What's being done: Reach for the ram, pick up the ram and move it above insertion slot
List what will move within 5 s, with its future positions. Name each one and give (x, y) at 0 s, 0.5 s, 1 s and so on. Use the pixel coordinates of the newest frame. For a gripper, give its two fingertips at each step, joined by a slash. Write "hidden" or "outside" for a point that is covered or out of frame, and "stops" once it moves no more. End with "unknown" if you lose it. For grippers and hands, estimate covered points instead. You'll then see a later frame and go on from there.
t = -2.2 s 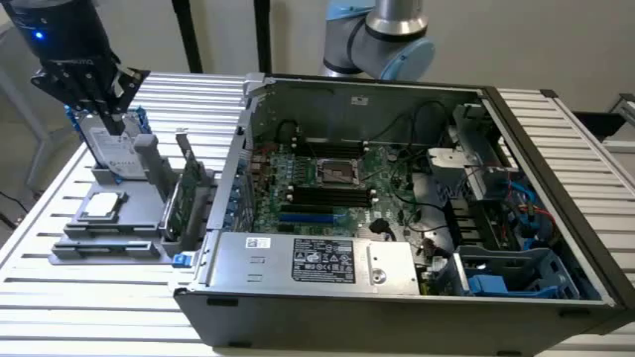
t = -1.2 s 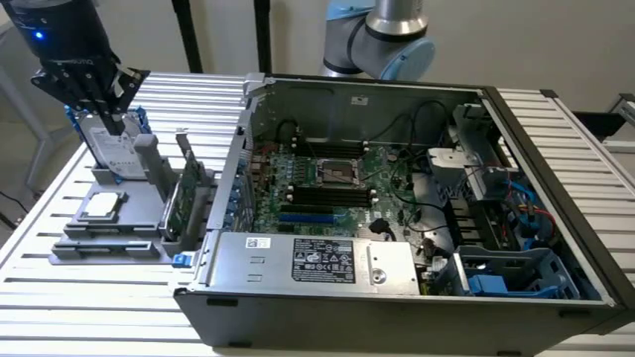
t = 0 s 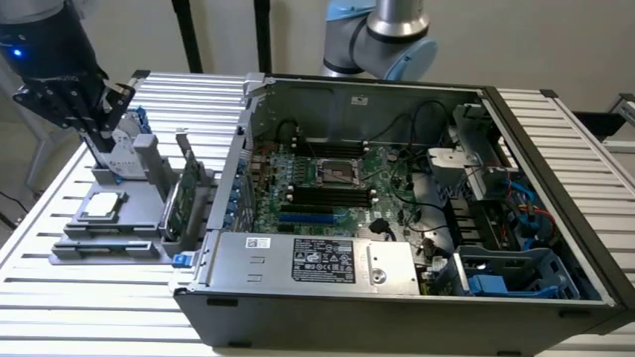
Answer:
gripper: (113, 144)/(113, 144) (107, 157)/(107, 157) (100, 171)/(100, 171) (88, 181)/(88, 181) (81, 183)/(80, 183) stops

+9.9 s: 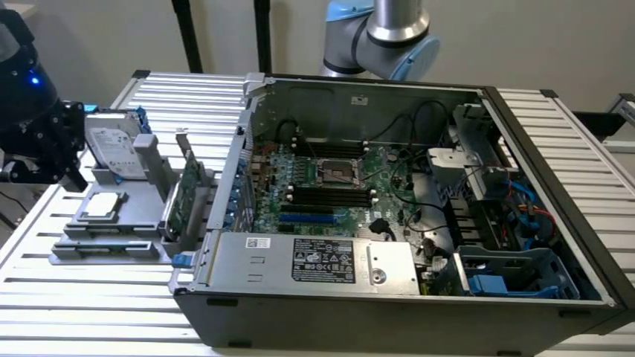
gripper: (80, 189)/(80, 190) (80, 190)/(80, 190) (80, 190)/(80, 190) (80, 190)/(80, 191) (83, 183)/(76, 198) (86, 185)/(77, 205) (89, 189)/(81, 210) (90, 194)/(82, 214) (91, 198)/(81, 218) (92, 202)/(84, 222) (95, 207)/(86, 227)

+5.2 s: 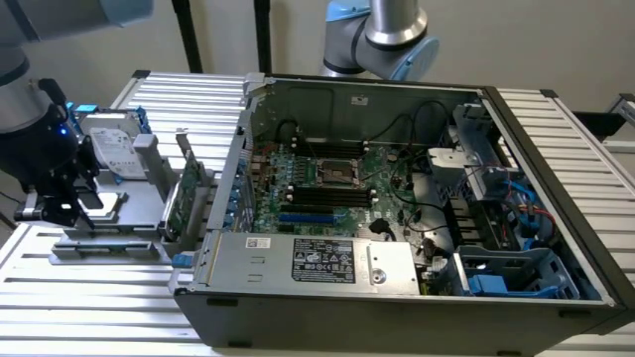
gripper: (96, 209)/(87, 229) (98, 214)/(90, 234) (99, 219)/(91, 240) (101, 226)/(93, 246) (102, 231)/(95, 251) (105, 234)/(97, 255) (107, 238)/(100, 258) (110, 241)/(102, 261) stops

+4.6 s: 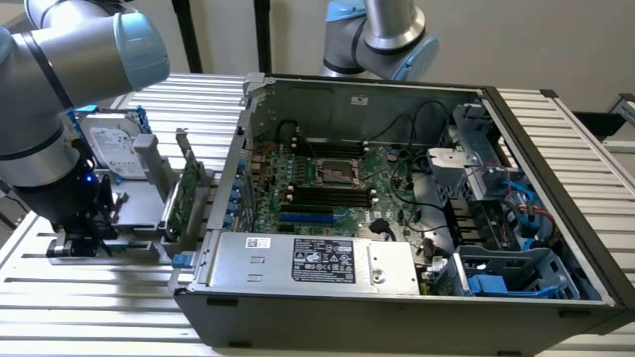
green RAM stick: (103, 249) (104, 248) (104, 248) (104, 248) (104, 247) (103, 245) (101, 242) (98, 238) (92, 231) (90, 222) (94, 212)
gripper: (111, 240)/(104, 260) (109, 244)/(105, 256) (107, 249)/(106, 251) (107, 249)/(107, 251) (107, 249)/(107, 251) (108, 247)/(107, 249) (107, 245)/(106, 247) (105, 241)/(104, 243) (100, 234)/(99, 236) (95, 225)/(94, 227) (97, 215)/(97, 217)

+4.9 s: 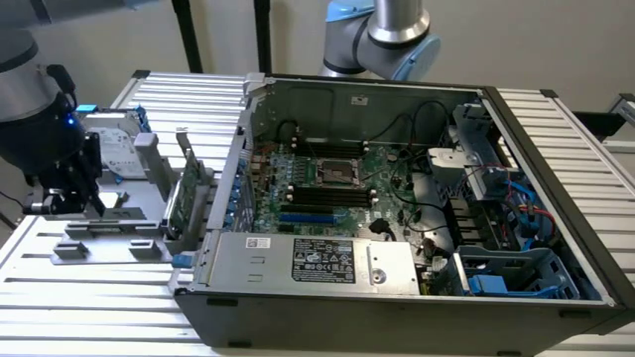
green RAM stick: (92, 214) (102, 203) (112, 192) (123, 182) (140, 176) (157, 169) (174, 163) (192, 158) (212, 158) (233, 158) (253, 158)
gripper: (96, 217)/(95, 219) (107, 207)/(106, 209) (119, 196)/(118, 198) (132, 184)/(131, 186) (146, 171)/(145, 173) (162, 159)/(162, 162) (183, 157)/(182, 159) (204, 156)/(203, 158) (225, 156)/(225, 158) (245, 156)/(245, 158) (266, 156)/(266, 158)

